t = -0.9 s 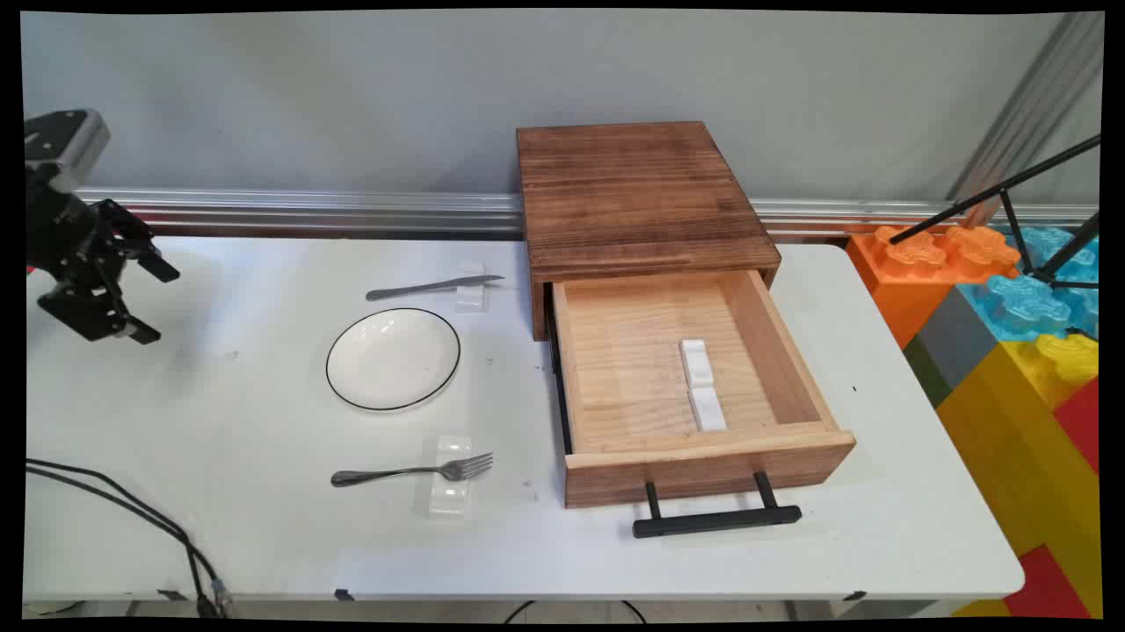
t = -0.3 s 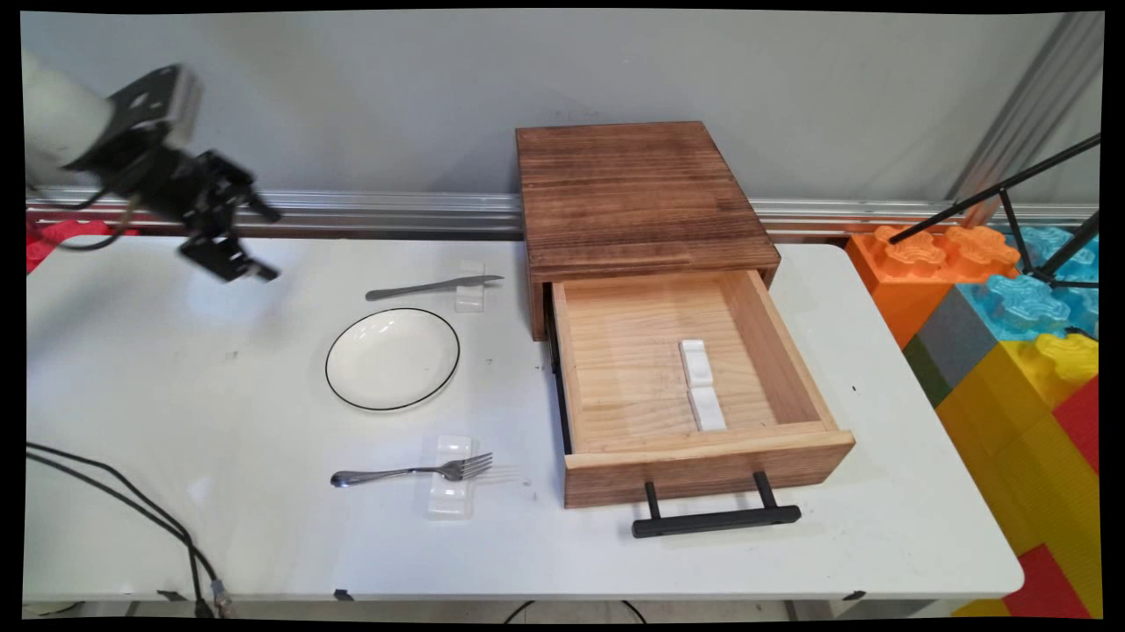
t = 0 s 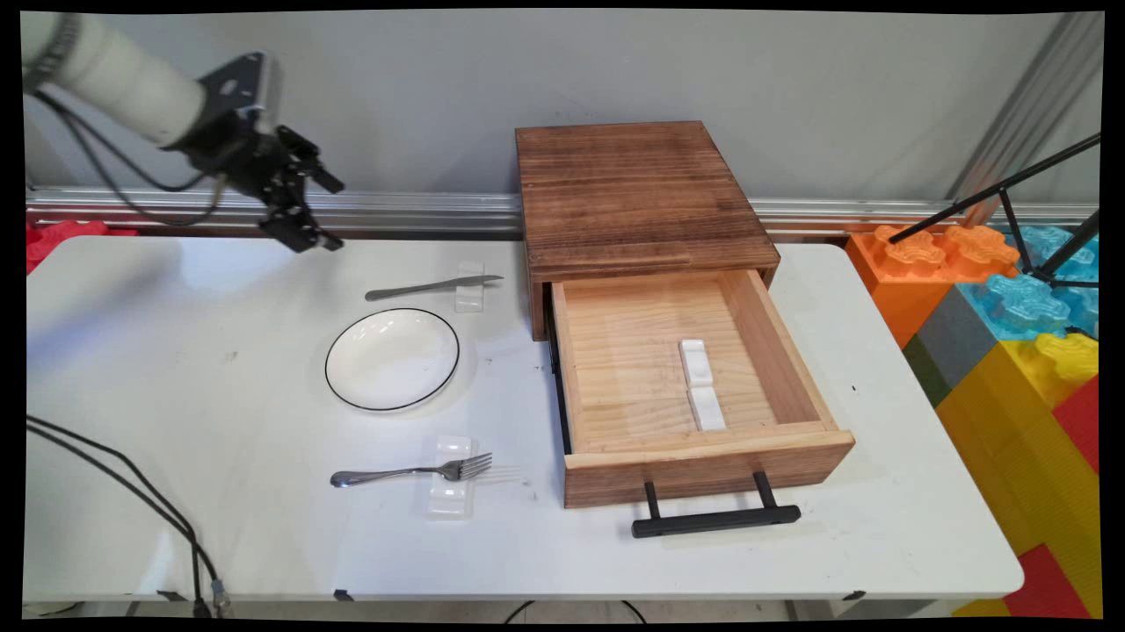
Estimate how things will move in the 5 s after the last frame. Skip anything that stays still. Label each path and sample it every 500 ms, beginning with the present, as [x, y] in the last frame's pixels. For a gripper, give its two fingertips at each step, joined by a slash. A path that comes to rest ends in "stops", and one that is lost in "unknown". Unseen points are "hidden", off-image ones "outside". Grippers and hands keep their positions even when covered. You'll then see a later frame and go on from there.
silver table knife: [432, 286] [432, 286] [432, 286] [432, 286] [432, 286] [432, 283] [432, 281] [418, 261] [377, 240] [371, 230] [436, 228]
black robot gripper: [339, 246]/[341, 188] [385, 259]/[387, 207] [413, 274]/[413, 230] [423, 287]/[422, 246] [433, 298]/[431, 261] [433, 293]/[432, 270] [434, 290]/[432, 277] [423, 272]/[421, 259] [385, 250]/[383, 238] [377, 243]/[377, 230] [439, 245]/[438, 230]

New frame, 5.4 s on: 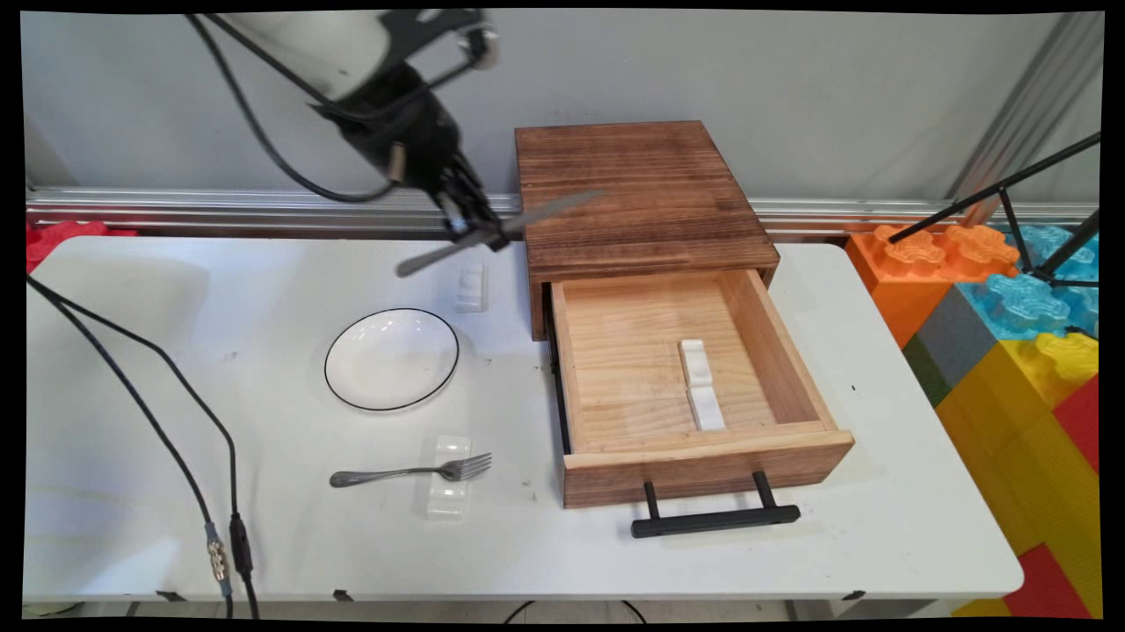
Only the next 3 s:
silver table knife: [501, 228] [578, 260] [648, 290] [670, 303] [671, 322] [668, 337] [668, 344]
black robot gripper: [501, 248]/[499, 232] [578, 278]/[575, 262] [648, 306]/[645, 290] [672, 319]/[668, 303] [671, 338]/[667, 322] [669, 353]/[665, 337] [668, 360]/[664, 344]

